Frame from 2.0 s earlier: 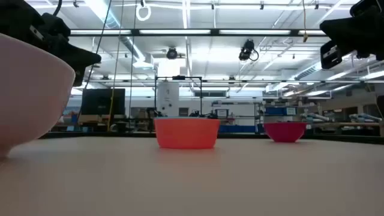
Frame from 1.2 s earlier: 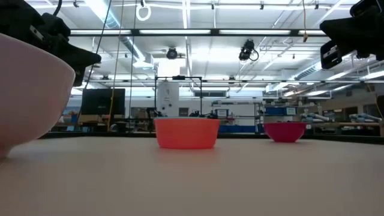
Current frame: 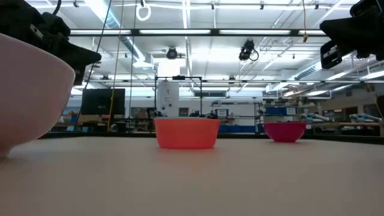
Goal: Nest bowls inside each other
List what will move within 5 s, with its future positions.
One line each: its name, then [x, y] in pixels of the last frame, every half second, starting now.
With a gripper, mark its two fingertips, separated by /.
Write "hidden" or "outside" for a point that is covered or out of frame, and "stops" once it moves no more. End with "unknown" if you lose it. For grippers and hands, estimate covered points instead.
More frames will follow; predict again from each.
light blue bowl: [187, 131] [187, 131] [187, 131] [187, 131] [187, 131] [187, 131] [166, 100] [140, 62] [92, 51] [38, 46] hidden
robot's left gripper: [99, 57]/[99, 57] [106, 65]/[106, 65] [119, 71]/[119, 71] [132, 53]/[132, 53] [129, 67]/[130, 65] [115, 90]/[120, 82] [114, 91]/[120, 83] [122, 60]/[127, 52] [120, 51]/[125, 44] [119, 56]/[124, 49] [115, 61]/[121, 54]
robot's right gripper: [322, 27]/[321, 28] [314, 33]/[313, 34] [305, 34]/[305, 34] [294, 73]/[294, 74] [240, 92]/[242, 95] [205, 106]/[214, 109] [197, 127]/[203, 129] [169, 87]/[169, 87] [103, 37]/[103, 38] [57, 39]/[64, 50] [109, 54]/[120, 71]

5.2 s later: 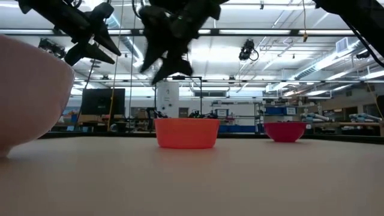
orange-red bowl: [187, 133] [180, 133] [166, 133] [170, 132] [161, 103] [111, 24] [76, 4] hidden hidden hidden hidden
robot's left gripper: [114, 62]/[120, 55] [114, 77]/[121, 71] [119, 83]/[125, 77] [119, 80]/[126, 72] [121, 70]/[128, 60] [106, 68]/[110, 56] [98, 60]/[99, 48] [101, 59]/[103, 47] [102, 62]/[104, 50] [119, 63]/[122, 53] [148, 62]/[152, 50]
robot's right gripper: [143, 73]/[153, 84] [200, 122]/[208, 127] [190, 119]/[197, 124] [178, 121]/[184, 127] [179, 125]/[179, 125] [130, 55]/[131, 56] [114, 29]/[114, 30] [43, 44]/[44, 46] [49, 44]/[77, 67] [188, 55]/[200, 57] [299, 88]/[295, 99]

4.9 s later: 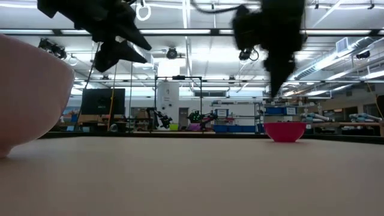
small magenta bowl: [285, 131] [285, 131] [285, 131] [285, 131] [285, 131] [285, 131] [285, 131] [285, 131] [282, 131] [280, 131] [271, 127]
robot's left gripper: [146, 61]/[150, 49] [150, 67]/[154, 56] [149, 64]/[151, 51] [137, 74]/[141, 63] [106, 59]/[111, 49] [103, 61]/[108, 51] stops
robot's right gripper: [274, 89]/[275, 99] outside outside [144, 42]/[145, 44] [38, 42]/[40, 44] [73, 41]/[97, 59] [200, 77]/[210, 77] [278, 112]/[288, 110] [291, 136]/[298, 135] [270, 108]/[275, 109] [289, 126]/[302, 127]

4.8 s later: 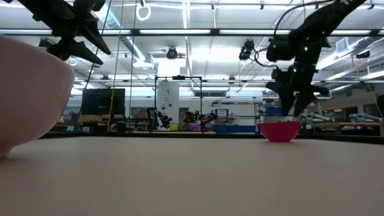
small magenta bowl: [280, 131] [257, 120] [201, 87] [92, 32] hidden hidden [12, 59] stops
robot's left gripper: [103, 63]/[109, 54] [103, 63]/[109, 54] [103, 61]/[108, 54] [102, 60]/[106, 54] [100, 60]/[103, 52] [102, 56]/[105, 49] outside [95, 13]/[95, 13] [94, 46]/[94, 46] [98, 46]/[98, 46] [104, 49]/[104, 49]
robot's right gripper: [284, 117]/[295, 117] [279, 133]/[284, 135] [220, 107]/[221, 108] [110, 41]/[111, 43] [33, 34]/[44, 46] [94, 36]/[116, 54] outside/[188, 0] outside [294, 16]/[294, 16] [308, 26]/[308, 26] [314, 23]/[312, 25]

